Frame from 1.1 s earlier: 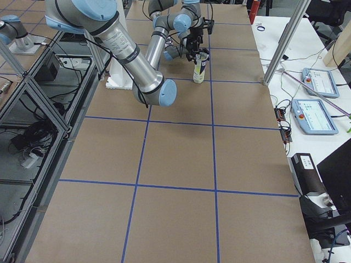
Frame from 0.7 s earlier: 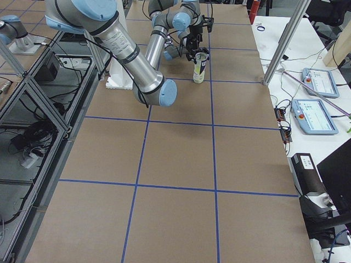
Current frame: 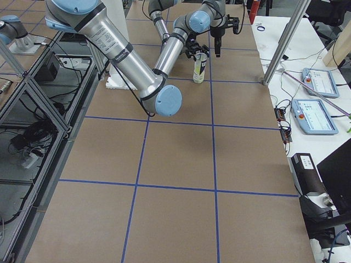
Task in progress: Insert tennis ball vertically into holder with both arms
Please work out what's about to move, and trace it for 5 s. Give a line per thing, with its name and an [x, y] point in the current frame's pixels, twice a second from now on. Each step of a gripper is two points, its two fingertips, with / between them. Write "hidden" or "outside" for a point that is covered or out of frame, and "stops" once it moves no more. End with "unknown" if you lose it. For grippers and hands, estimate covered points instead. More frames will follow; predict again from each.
robot's left gripper: [208, 54]/[196, 59] [209, 50]/[196, 54] [216, 42]/[204, 47] [227, 26]/[216, 32] [237, 10]/[227, 16] outside/[228, 1] outside outside outside outside outside
robot's right gripper: [219, 46]/[218, 57] [236, 62]/[238, 74] [247, 91]/[252, 104] [246, 130]/[254, 147] [232, 161]/[237, 181] [220, 173]/[224, 193] [206, 183]/[209, 205] [200, 187]/[202, 209] [197, 188]/[199, 210] stops

